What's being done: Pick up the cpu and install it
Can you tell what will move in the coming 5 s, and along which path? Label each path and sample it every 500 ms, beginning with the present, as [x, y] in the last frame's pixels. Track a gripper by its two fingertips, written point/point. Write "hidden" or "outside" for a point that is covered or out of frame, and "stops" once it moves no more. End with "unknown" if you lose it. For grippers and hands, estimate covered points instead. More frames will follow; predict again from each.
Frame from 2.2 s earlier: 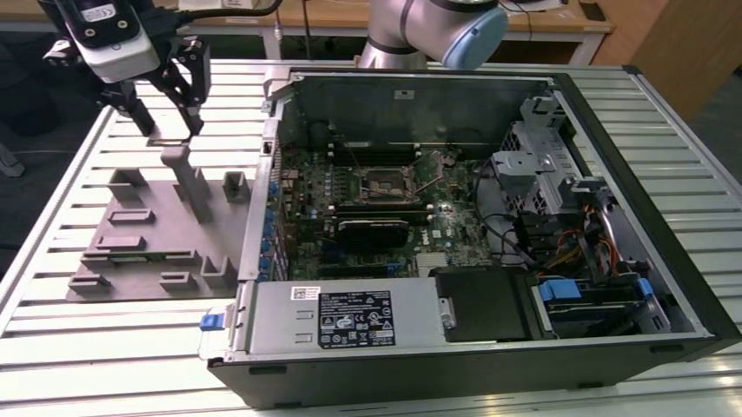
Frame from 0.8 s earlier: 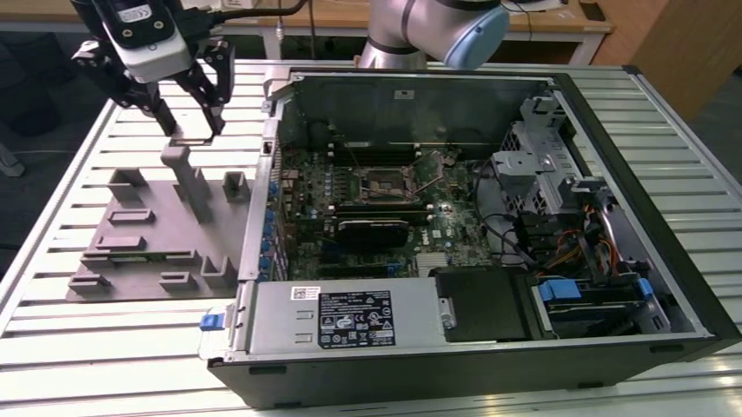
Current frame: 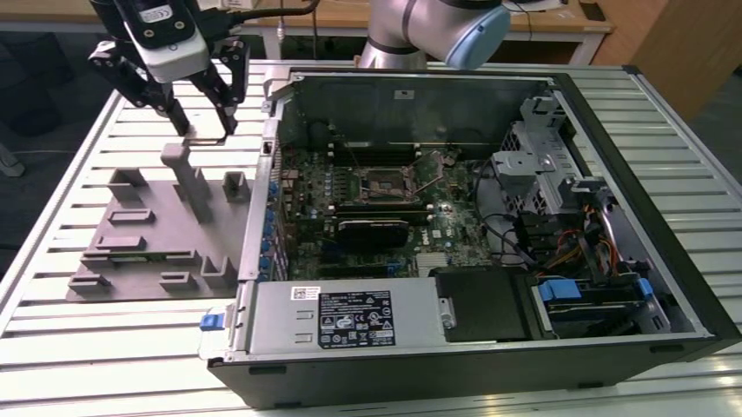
square silver CPU chip: [205, 129] [214, 129] [222, 129] [230, 129] [239, 129] [247, 129] [255, 129] [263, 129] [270, 129] [280, 129] [289, 129]
gripper: [231, 129]/[191, 131] [240, 129]/[200, 131] [247, 129]/[208, 131] [255, 129]/[216, 131] [263, 129]/[223, 131] [270, 129]/[230, 131] [278, 129]/[238, 131] [286, 129]/[246, 131] [294, 129]/[255, 131] [302, 129]/[262, 131] [310, 129]/[271, 131]

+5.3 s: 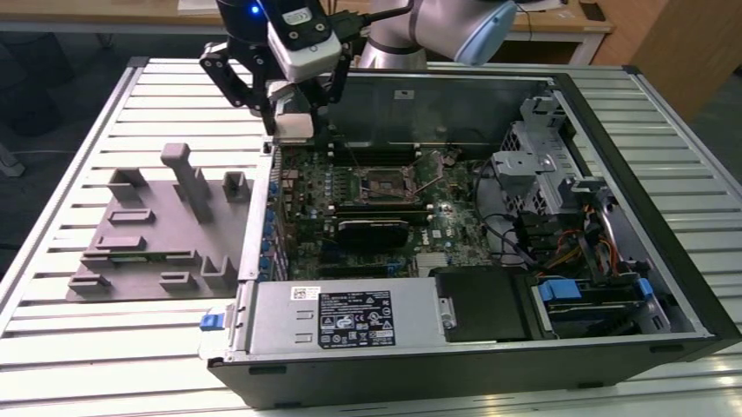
square silver CPU chip: [294, 129] [301, 129] [309, 129] [318, 129] [326, 129] [336, 128] [346, 128] [356, 128] [366, 128] [376, 127] [386, 127]
gripper: [315, 129]/[276, 131] [323, 129]/[284, 131] [331, 129]/[292, 131] [340, 129]/[301, 130] [348, 129]/[309, 130] [356, 129]/[318, 130] [366, 129]/[328, 130] [377, 129]/[338, 130] [387, 129]/[348, 130] [397, 129]/[358, 130] [406, 129]/[367, 130]

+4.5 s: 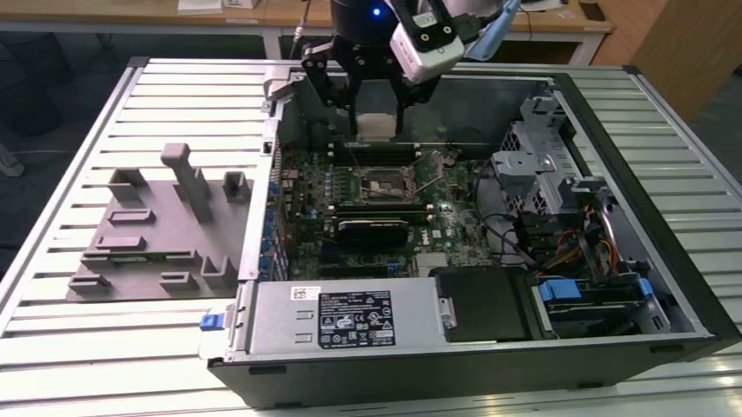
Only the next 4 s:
square silver CPU chip: [376, 127] [386, 127] [394, 127] [402, 127] [406, 128] [409, 130] [408, 134] [406, 139] [403, 145]
gripper: [397, 129]/[358, 130] [406, 129]/[367, 130] [414, 129]/[376, 130] [422, 129]/[384, 130] [428, 129]/[390, 130] [428, 130]/[390, 131] [425, 135]/[388, 136] [423, 141]/[386, 142] [421, 146]/[385, 147]

